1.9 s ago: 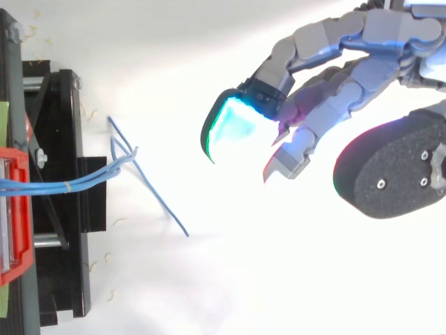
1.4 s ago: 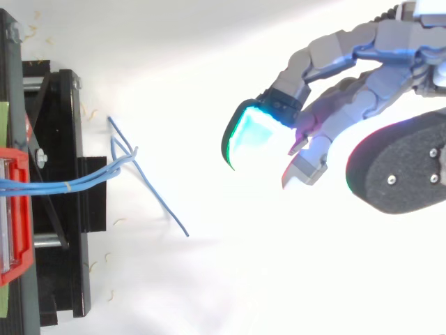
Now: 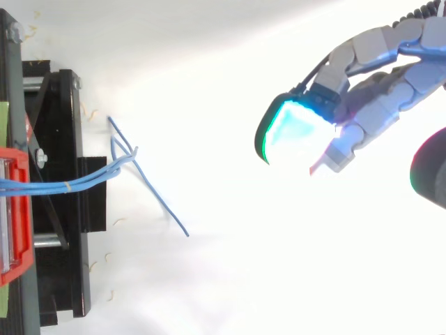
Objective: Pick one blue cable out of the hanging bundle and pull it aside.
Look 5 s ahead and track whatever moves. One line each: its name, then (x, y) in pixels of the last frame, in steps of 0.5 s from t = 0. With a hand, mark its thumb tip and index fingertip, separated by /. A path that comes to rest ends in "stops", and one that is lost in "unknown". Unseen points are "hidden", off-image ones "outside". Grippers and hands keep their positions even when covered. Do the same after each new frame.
blue cable with yellow band: (72, 184) (72, 184) (72, 184) (72, 184) (72, 184) (72, 184) (72, 184) (74, 188) (78, 194) (81, 196) (86, 200)
five-fingered robot hand: (411, 174)/(276, 166) (360, 176)/(247, 145) (321, 150)/(219, 125) (288, 125)/(200, 105) (244, 100)/(175, 84) (211, 109)/(152, 86) (143, 147)/(101, 121) (87, 203)/(60, 179) (84, 228)/(62, 205) (82, 235)/(67, 214) (80, 248)/(68, 221)

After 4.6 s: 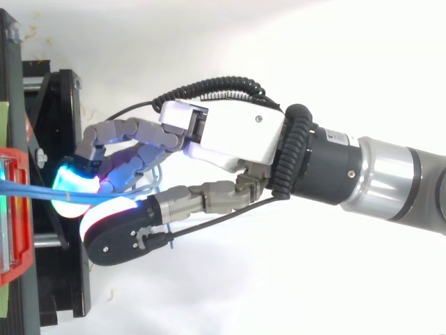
blue cable with yellow band: (82, 197) (87, 201) (90, 201) (91, 199) (93, 197) (95, 196) (97, 199) (98, 201) stops
five-fingered robot hand: (82, 236)/(68, 216) (79, 250)/(69, 222) (77, 246)/(72, 223) (73, 235)/(75, 221) (69, 224)/(78, 220) (71, 222)/(83, 219) (80, 237)/(88, 222) (89, 256)/(91, 227) (87, 257)/(90, 229) (79, 248)/(88, 228) (83, 246)/(93, 229)

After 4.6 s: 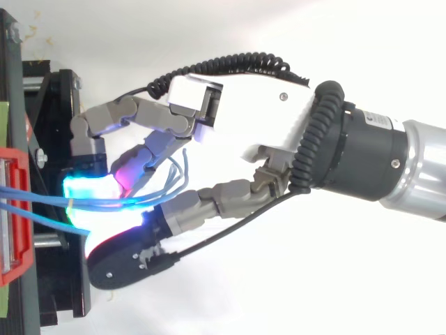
blue cable with yellow band: (96, 202) (100, 202) (102, 202) (103, 202) (103, 202) (103, 208) (104, 213) stops
five-fingered robot hand: (86, 257)/(88, 230) (82, 244)/(95, 229) (79, 236)/(98, 227) (79, 236)/(99, 227) (79, 236)/(100, 226) (85, 253)/(103, 234) (98, 276)/(111, 241) (97, 277)/(110, 242) (92, 273)/(107, 241) (92, 277)/(105, 242) (88, 270)/(105, 241)

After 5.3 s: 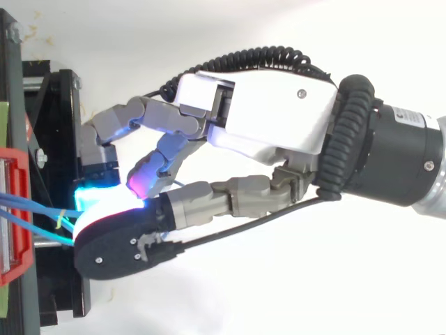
blue cable with yellow band: (105, 214) (105, 205) (106, 203) (107, 203) (108, 205) (108, 206) (108, 204) (108, 195) (108, 191) (108, 193) (108, 198)
five-fingered robot hand: (74, 246)/(103, 239) (72, 239)/(100, 232) (86, 236)/(117, 225) (111, 235)/(139, 224) (130, 235)/(155, 227) (129, 235)/(155, 227) (126, 227)/(155, 223) (126, 201)/(159, 213) (121, 182)/(162, 211) (118, 181)/(160, 206) (119, 189)/(157, 201)

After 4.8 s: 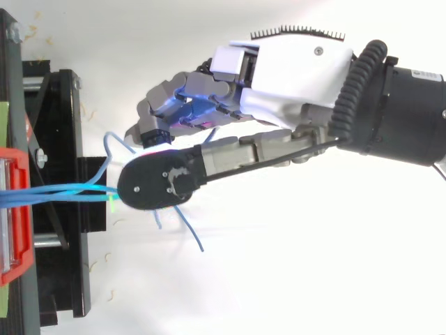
blue cable with yellow band: (108, 198) (108, 199) (108, 203) (107, 198) (107, 192) (107, 190) (106, 183) (105, 179) (103, 176) stops
five-fingered robot hand: (117, 185)/(157, 202) (123, 194)/(157, 201) (120, 201)/(153, 201) (116, 194)/(152, 198) (113, 187)/(150, 194) (114, 188)/(150, 193) (110, 178)/(150, 186) (105, 165)/(145, 179) (100, 156)/(138, 173) (99, 163)/(130, 172) (104, 176)/(129, 171)

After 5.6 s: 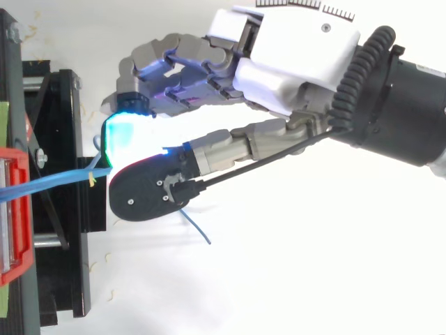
blue cable with yellow band: (103, 172) (103, 168) (104, 169) (108, 175) (113, 179) (118, 183) (120, 181) (119, 177) (121, 175) (120, 163) (119, 163)
five-fingered robot hand: (109, 191)/(128, 170) (102, 186)/(130, 169) (103, 193)/(134, 173) (117, 199)/(145, 179) (132, 200)/(160, 186) (145, 202)/(175, 193) (151, 201)/(181, 197) (149, 197)/(179, 195) (155, 197)/(184, 198) (151, 198)/(177, 201) (151, 198)/(176, 202)

